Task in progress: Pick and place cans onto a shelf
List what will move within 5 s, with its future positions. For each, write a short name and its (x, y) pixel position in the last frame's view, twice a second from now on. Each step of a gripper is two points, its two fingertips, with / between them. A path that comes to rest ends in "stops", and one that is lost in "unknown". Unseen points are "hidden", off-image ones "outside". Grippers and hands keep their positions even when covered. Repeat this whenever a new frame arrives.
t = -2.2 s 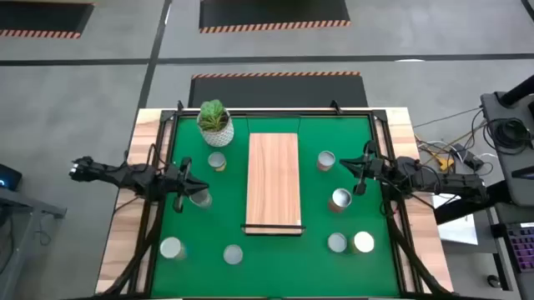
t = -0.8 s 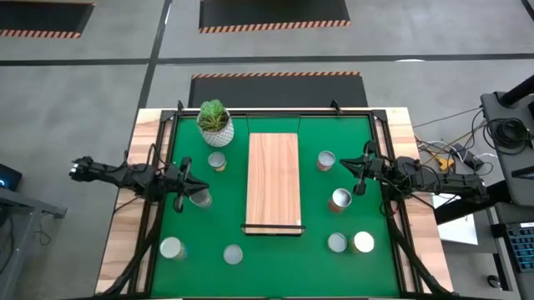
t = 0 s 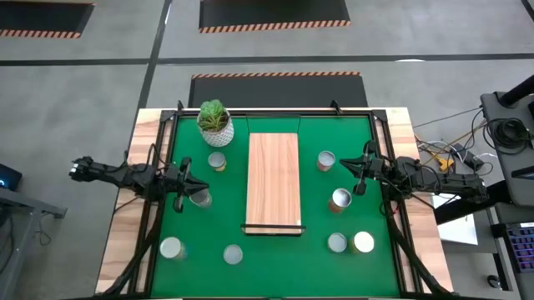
robot's left gripper: (209, 186)/(209, 186) (209, 186)/(209, 186) (209, 183)/(209, 183) (187, 165)/(187, 165) (198, 161)/(198, 161) (219, 163)/(219, 163) (242, 171)/(242, 171) (251, 178)/(251, 178) (236, 183)/(236, 183) (204, 190)/(204, 190) (195, 186)/(206, 190)
robot's right gripper: (336, 164)/(336, 163) (336, 164)/(336, 163) (335, 166)/(335, 165) (335, 166)/(335, 166) (342, 152)/(342, 152) (340, 140)/(340, 140) (320, 141)/(320, 141) stops

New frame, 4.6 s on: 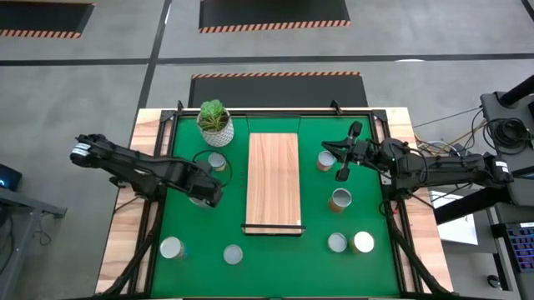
robot's left gripper: (203, 190)/(203, 191) (193, 186)/(208, 191) (191, 187)/(209, 193) (191, 189)/(208, 195) (193, 190)/(211, 197) stops

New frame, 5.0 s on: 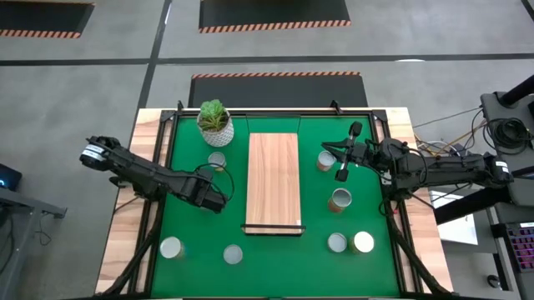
beige can with silver lid: (202, 197) (213, 203) (242, 175) (249, 168) (255, 162) (260, 157) stops
robot's left gripper: (194, 192)/(212, 199) (206, 195)/(221, 204) (229, 160)/(242, 174) (248, 145)/(257, 161) (252, 145)/(262, 159) (256, 144)/(266, 159) (256, 145)/(267, 160) (256, 145)/(267, 161) (255, 143)/(267, 160) (253, 140)/(265, 159) (245, 160)/(252, 182)
robot's right gripper: (320, 144)/(320, 143) (320, 144)/(320, 144) (320, 144)/(320, 143) (320, 144)/(320, 144) (320, 145)/(320, 144) (320, 145)/(320, 144) (320, 144)/(320, 143) (320, 144)/(320, 143) (320, 144)/(320, 143) (320, 144)/(320, 143) (310, 149)/(310, 148)

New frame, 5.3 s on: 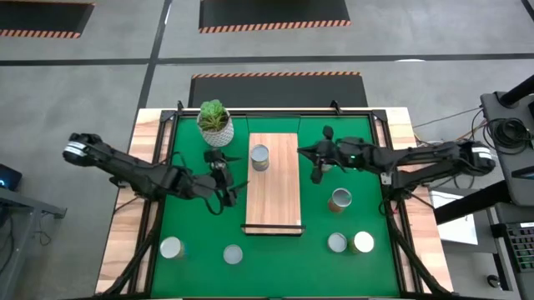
beige can with silver lid: (260, 157) (260, 157) (259, 155) (258, 151) (258, 148) (259, 144) (259, 141) stops
robot's left gripper: (241, 160)/(248, 181) (243, 172)/(245, 181) (250, 173)/(250, 173) (252, 162)/(252, 162) (257, 152)/(257, 152) (255, 147)/(255, 147) (256, 151)/(256, 151) (244, 147)/(244, 147) stops
robot's right gripper: (295, 150)/(295, 150) (280, 159)/(280, 159) (267, 164)/(267, 163) (265, 156)/(265, 156) (267, 151)/(267, 151) (268, 152)/(268, 152) (275, 155)/(275, 155) (294, 180)/(294, 180) (326, 167)/(327, 167) (325, 158)/(333, 153) (321, 168)/(335, 157)

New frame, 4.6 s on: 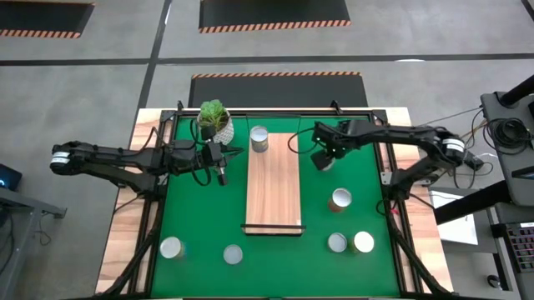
small red can: (325, 161) (325, 161) (325, 161) (298, 149) (281, 157) (279, 160) (277, 162) (274, 166) (271, 169) stops
robot's left gripper: (244, 149)/(244, 149) (243, 148)/(243, 148) (243, 149)/(243, 149) (242, 151)/(242, 151) (242, 152)/(242, 152) (242, 152)/(242, 152) (244, 155)/(244, 155) (252, 167)/(252, 167) (251, 168)/(251, 168) (251, 174)/(251, 174) (260, 173)/(260, 173)
robot's right gripper: (324, 159)/(333, 153) (320, 168)/(334, 158) (322, 165)/(331, 158) (295, 159)/(304, 150) (279, 168)/(286, 158) (276, 171)/(284, 158) (282, 165)/(287, 153) (286, 147)/(286, 147) (280, 174)/(280, 174) (279, 164)/(279, 163) (277, 167)/(277, 167)

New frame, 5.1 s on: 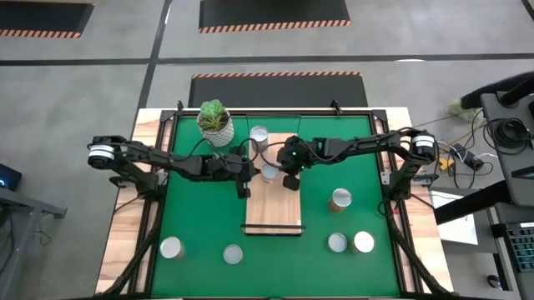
small red can: (270, 172) (268, 170) (266, 173) (264, 175) (258, 176) stops
robot's left gripper: (260, 170)/(260, 170) (252, 165)/(252, 165) (257, 169)/(257, 169) (249, 172)/(249, 172) (245, 173)/(245, 173) (244, 178)/(244, 178) stops
robot's right gripper: (278, 170)/(278, 170) (280, 174)/(280, 174) (274, 168)/(275, 168) (274, 175)/(274, 175) (267, 173)/(267, 172) (267, 176)/(267, 175) (266, 178)/(266, 177) (267, 177)/(267, 177) stops

